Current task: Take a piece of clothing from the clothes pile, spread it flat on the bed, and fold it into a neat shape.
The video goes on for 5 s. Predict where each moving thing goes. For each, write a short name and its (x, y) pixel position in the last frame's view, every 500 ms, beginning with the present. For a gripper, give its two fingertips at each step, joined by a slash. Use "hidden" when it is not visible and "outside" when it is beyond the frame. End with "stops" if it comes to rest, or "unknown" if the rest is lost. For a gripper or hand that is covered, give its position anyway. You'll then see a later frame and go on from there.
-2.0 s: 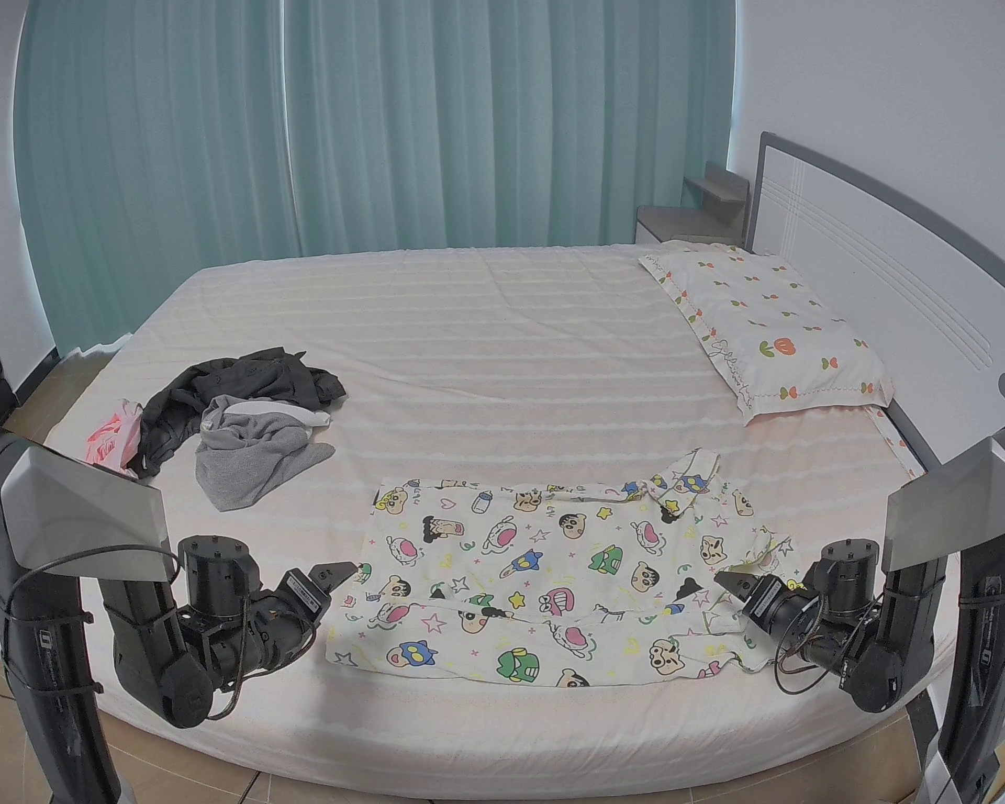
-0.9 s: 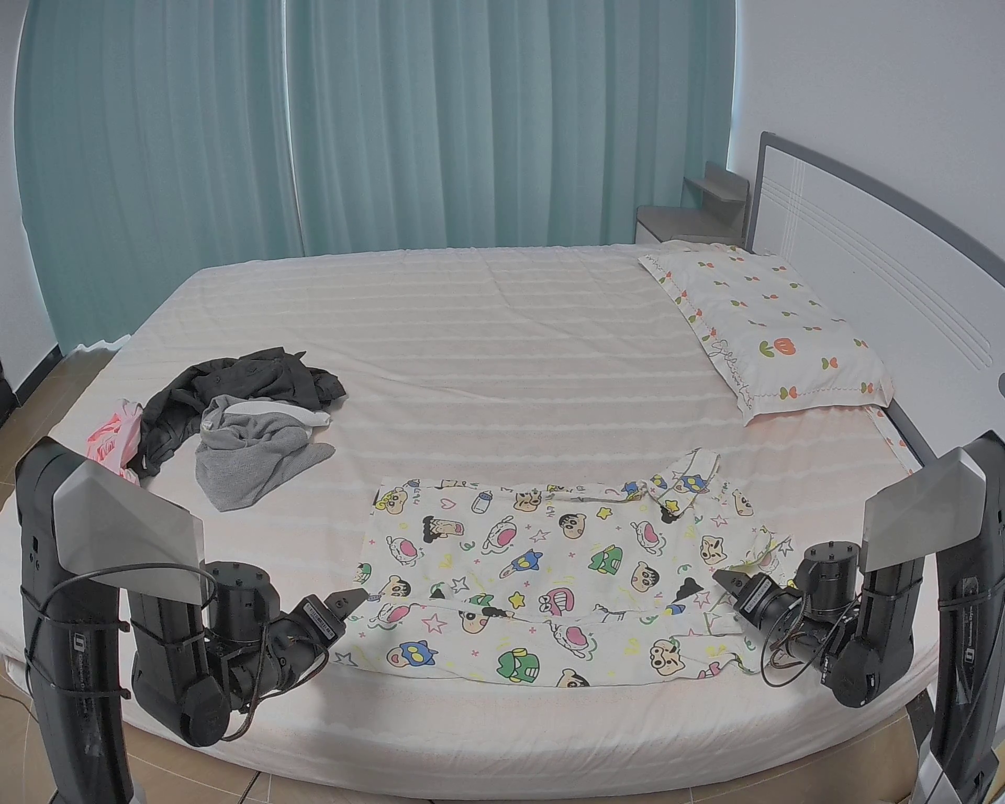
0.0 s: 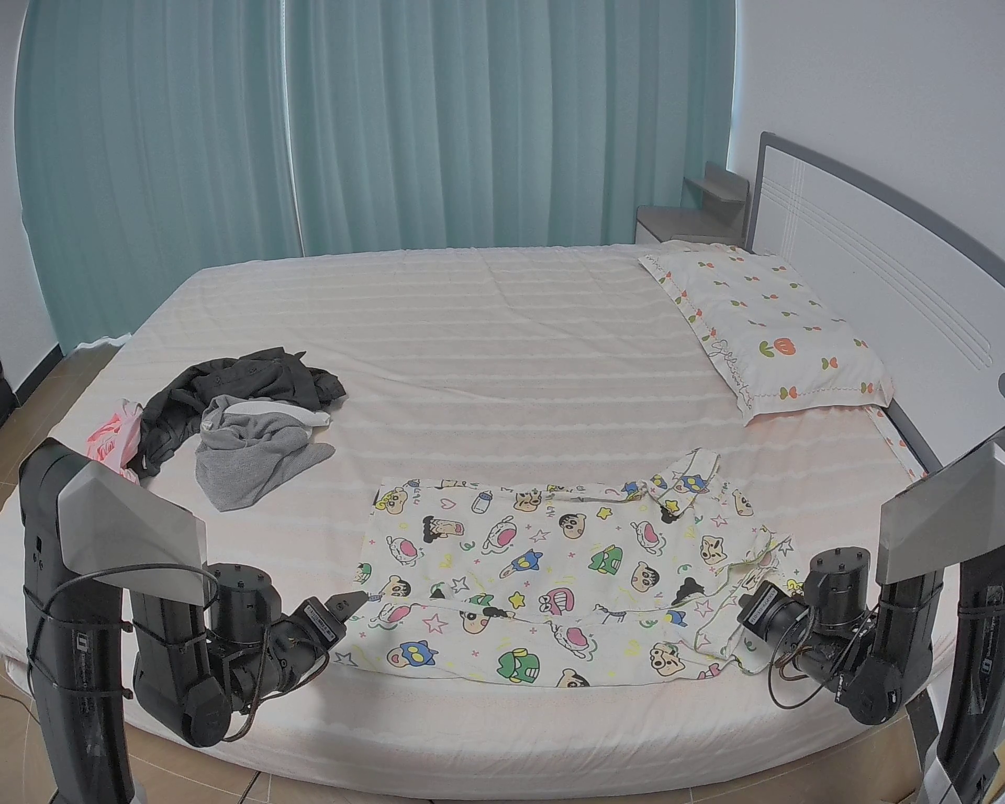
robot's right gripper: (747, 598)/(749, 600) (749, 618)/(752, 620) (725, 639)/(757, 650) (713, 626)/(778, 640) (736, 610)/(789, 627) (765, 605)/(805, 626) (777, 633)/(783, 636) (787, 636)/(789, 637) (765, 651)/(785, 656) (767, 616)/(817, 627) (666, 613)/(720, 621)

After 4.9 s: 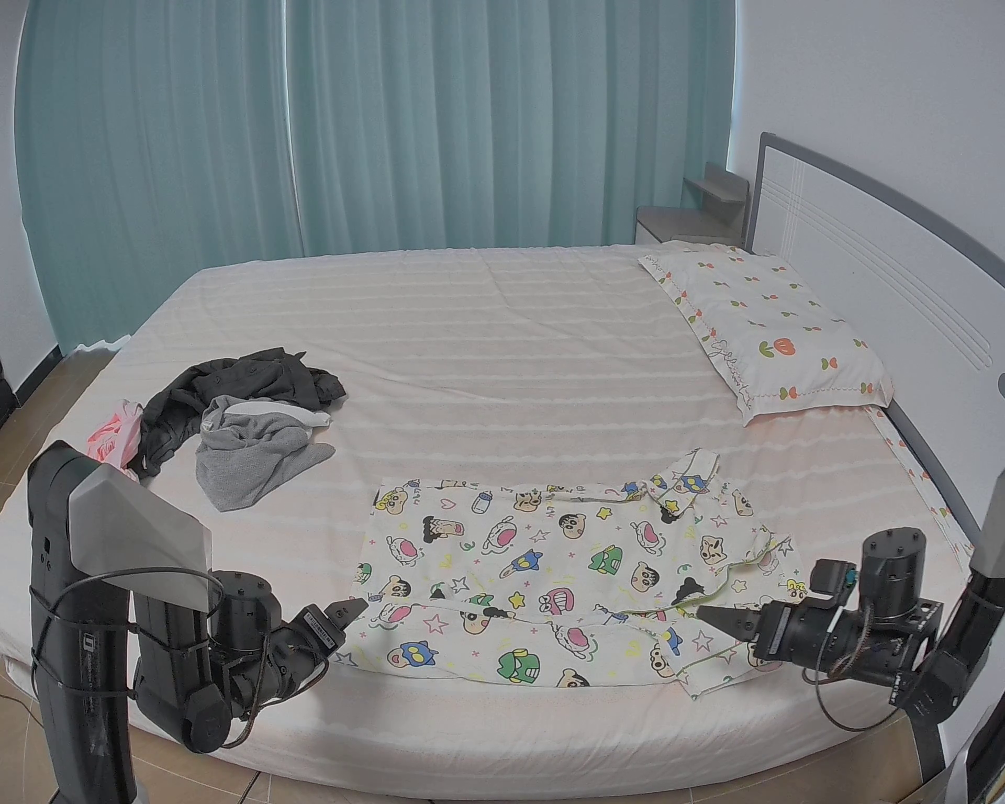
white cartoon-print shirt: (568, 581) (568, 581) (568, 581) (568, 581) (568, 581) (568, 581) (568, 581) (570, 607) (567, 623) (558, 630) (550, 633)
robot's left gripper: (318, 646)/(362, 604) (314, 636)/(356, 593) (314, 636)/(356, 593) (314, 637)/(356, 593) (314, 636)/(356, 593) (321, 638)/(363, 594) (318, 633)/(359, 589) (318, 634)/(360, 590) (319, 635)/(361, 591) (320, 636)/(362, 592) (314, 600)/(359, 557)
robot's right gripper: (689, 610)/(741, 617) (597, 644)/(654, 645) (572, 632)/(632, 638) (573, 594)/(633, 605) (581, 566)/(638, 582) (672, 554)/(725, 578) (760, 548)/(793, 583) (756, 557)/(791, 592) (753, 563)/(788, 597) stops

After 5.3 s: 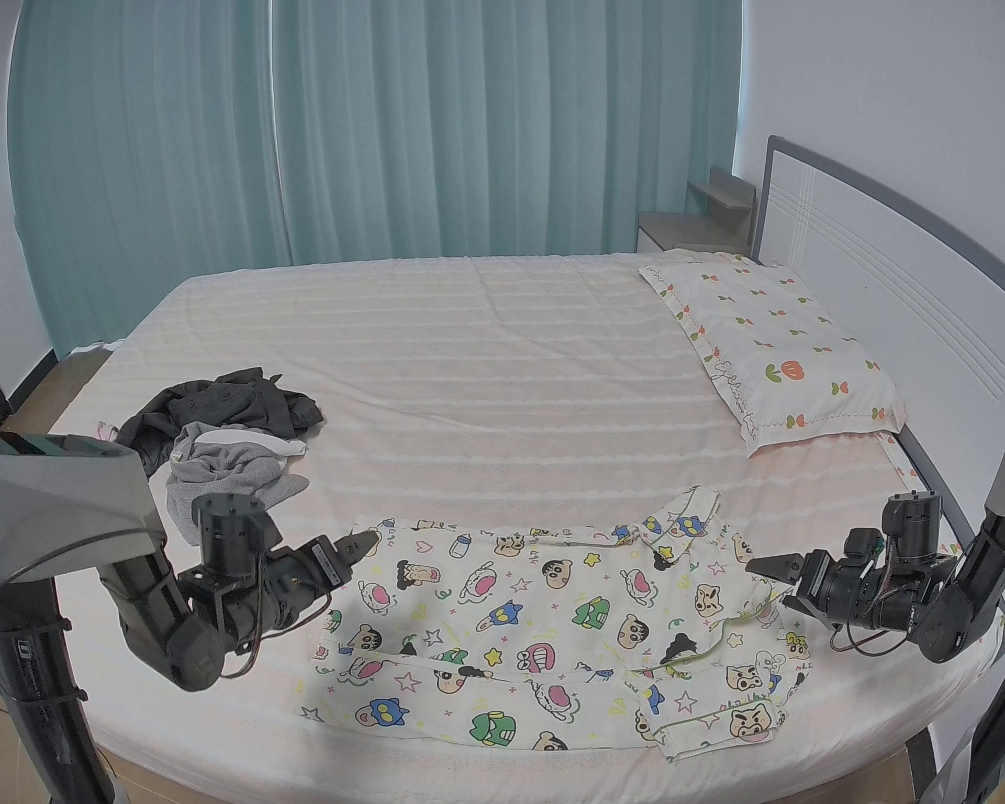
robot's left gripper: (319, 562)/(376, 531) (300, 528)/(357, 517) (307, 525)/(359, 510) (355, 530)/(402, 509) (358, 533)/(405, 514) (343, 526)/(391, 506) (348, 536)/(396, 519) (362, 538)/(398, 526) (368, 532)/(370, 531) (361, 515)/(363, 514) (347, 510)/(349, 508)
robot's right gripper: (749, 567)/(785, 600) (740, 579)/(777, 611) (738, 569)/(773, 602) (730, 564)/(759, 599) (717, 601)/(748, 634) (716, 603)/(747, 636) (716, 602)/(747, 635) (715, 603)/(747, 636) (725, 581)/(757, 615) (738, 480)/(770, 519) (679, 498)/(719, 531)

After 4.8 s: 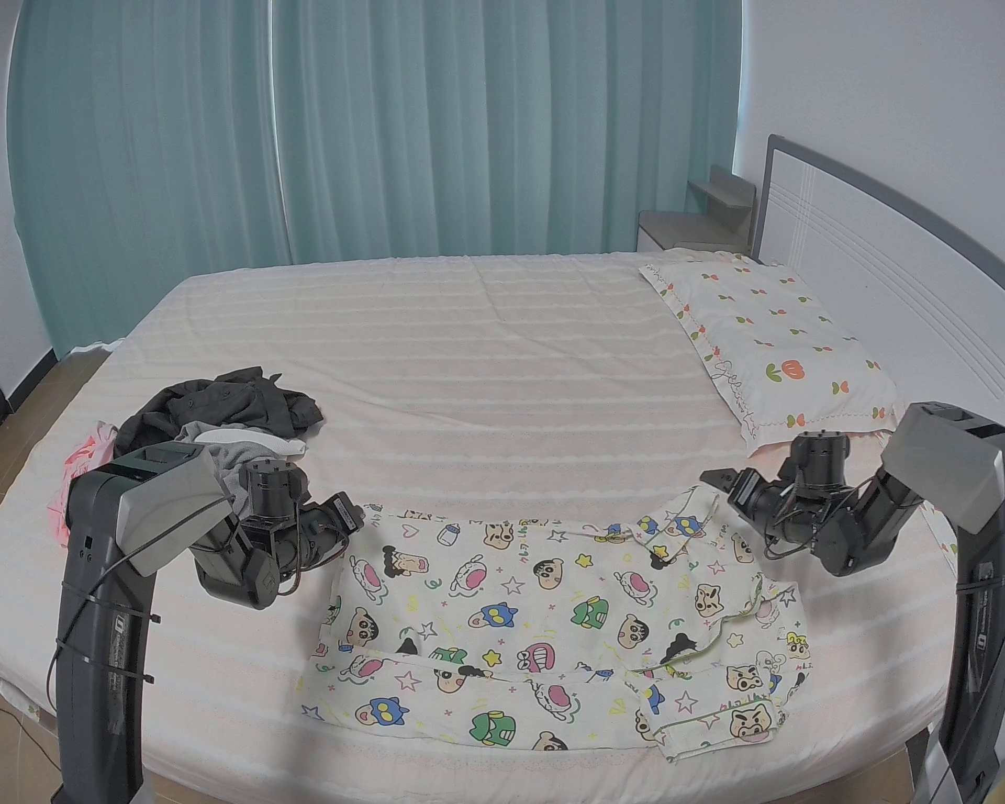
robot's left gripper: (353, 511)/(355, 510) (341, 508)/(343, 506) (341, 509)/(343, 507) (341, 508)/(343, 507) (341, 508)/(343, 507) (341, 509)/(343, 507) (341, 510)/(343, 508) (334, 507)/(335, 505) stops
robot's right gripper: (696, 485)/(734, 520) (654, 504)/(697, 536) (661, 482)/(706, 514) (632, 517)/(679, 546) (625, 531)/(671, 560) (620, 435)/(658, 476) (641, 402)/(680, 443) (688, 474)/(733, 495) (666, 496)/(713, 513) (652, 508)/(693, 523) (682, 506)/(684, 507)

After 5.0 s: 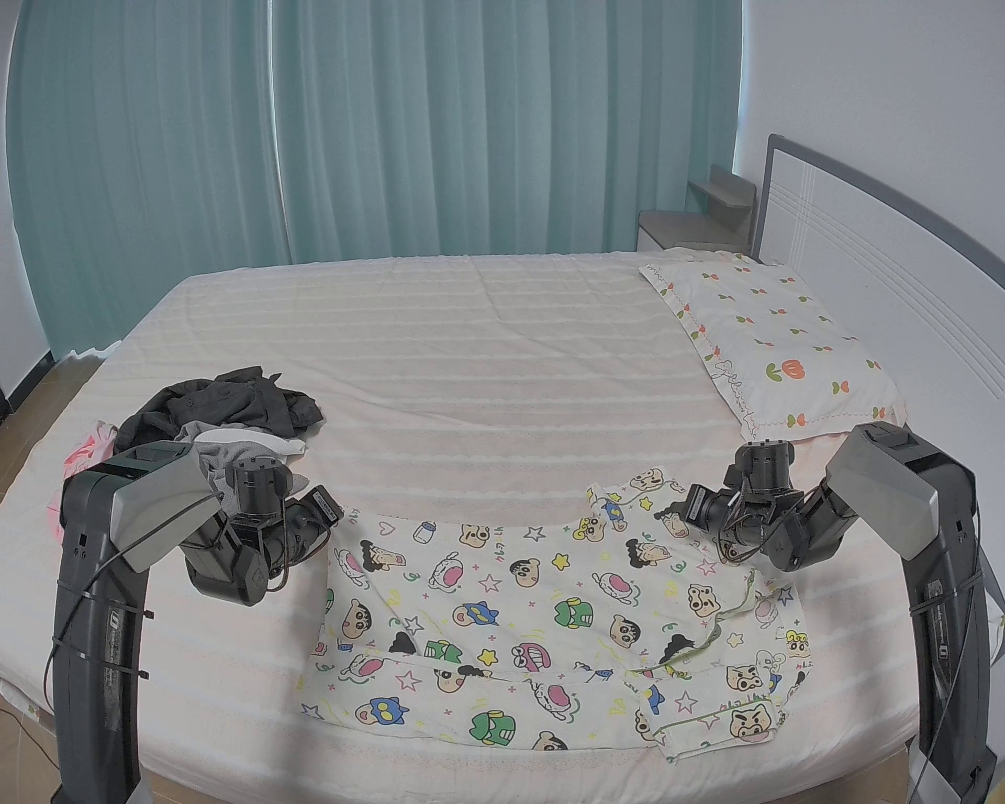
white cartoon-print shirt: (548, 628) (548, 628) (548, 629) (548, 630) (548, 631) (548, 628) (549, 624) (550, 620) (550, 629) (551, 642) (551, 655)
robot's left gripper: (330, 505)/(332, 503) (323, 502)/(325, 501) (318, 515)/(320, 513) (311, 525)/(313, 524) (313, 523)/(316, 521) (311, 515)/(314, 513) (320, 491)/(323, 489) (319, 483)/(321, 481) (323, 499)/(326, 497) (309, 519)/(312, 517) (307, 585)/(310, 584)
robot's right gripper: (682, 506)/(684, 507) (694, 497)/(697, 498) (685, 508)/(695, 513) (653, 496)/(695, 516) (668, 506)/(670, 506) (686, 494)/(688, 495) (709, 471)/(710, 471) (717, 463)/(718, 463) (720, 484)/(721, 485) (753, 527)/(754, 527) (765, 603)/(766, 603)

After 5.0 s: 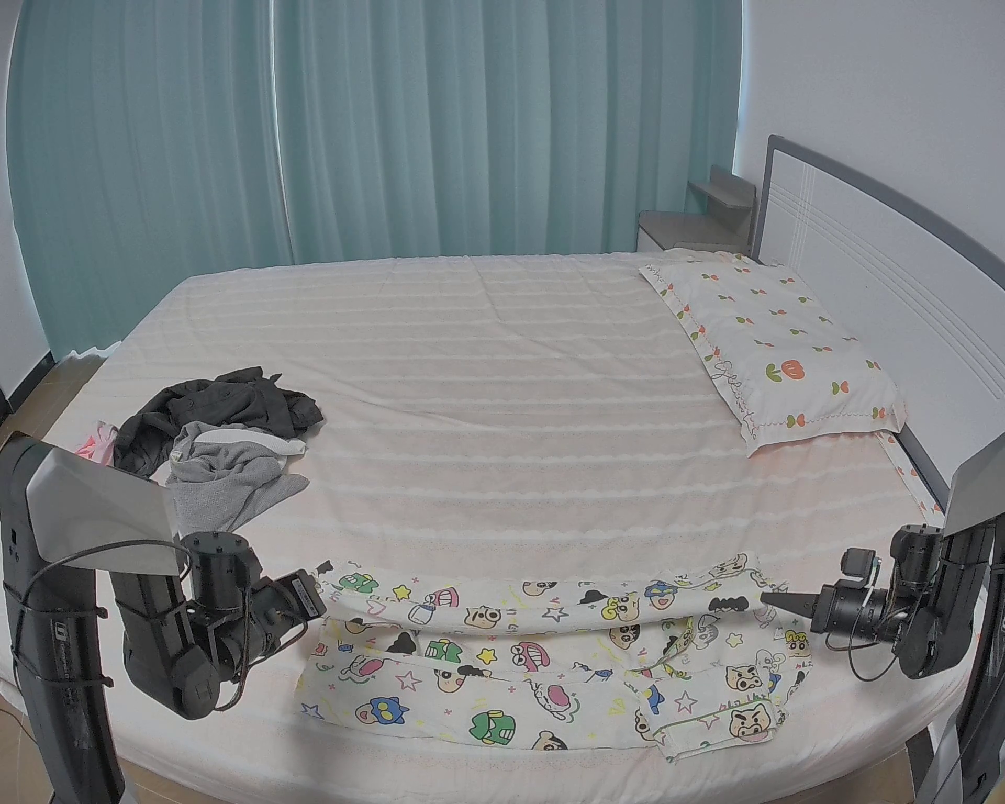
robot's left gripper: (307, 585)/(310, 584) (310, 637)/(316, 635) (281, 637)/(331, 608) (270, 619)/(299, 569) (262, 619)/(287, 566) stops
robot's right gripper: (765, 603)/(766, 603) (764, 659)/(765, 659) (758, 647)/(782, 645) (738, 599)/(770, 603) (725, 607)/(759, 613) (715, 616)/(753, 621) (725, 617)/(731, 618) (732, 615)/(734, 615) (749, 611)/(751, 611) (764, 619)/(765, 619) (762, 643)/(764, 643)

